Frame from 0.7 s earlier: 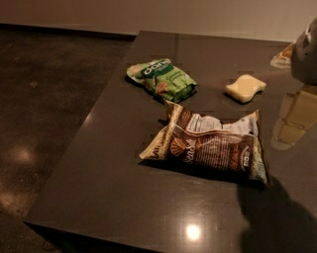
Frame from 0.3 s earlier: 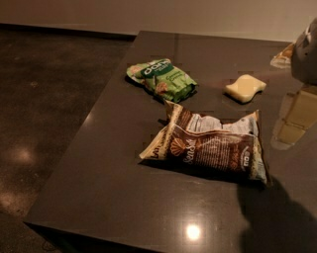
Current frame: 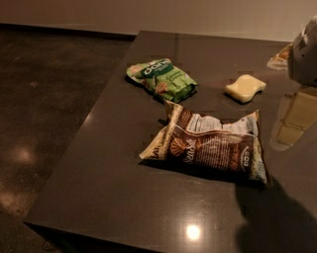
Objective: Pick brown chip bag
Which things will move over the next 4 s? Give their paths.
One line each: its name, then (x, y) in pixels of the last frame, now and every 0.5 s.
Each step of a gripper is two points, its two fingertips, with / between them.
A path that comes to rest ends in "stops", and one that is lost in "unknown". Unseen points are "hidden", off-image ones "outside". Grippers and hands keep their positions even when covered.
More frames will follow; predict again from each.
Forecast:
brown chip bag: (210, 143) (210, 143) (210, 143) (210, 143) (210, 143) (209, 136) (209, 128) (207, 113) (204, 83)
robot gripper: (278, 148)/(270, 66) (260, 161)/(251, 80) (248, 172)/(237, 93) (239, 176)/(227, 105) (232, 173)/(221, 116) (231, 156)/(223, 115) (230, 139)/(226, 114) (229, 118)/(227, 104) (227, 90)/(226, 77)

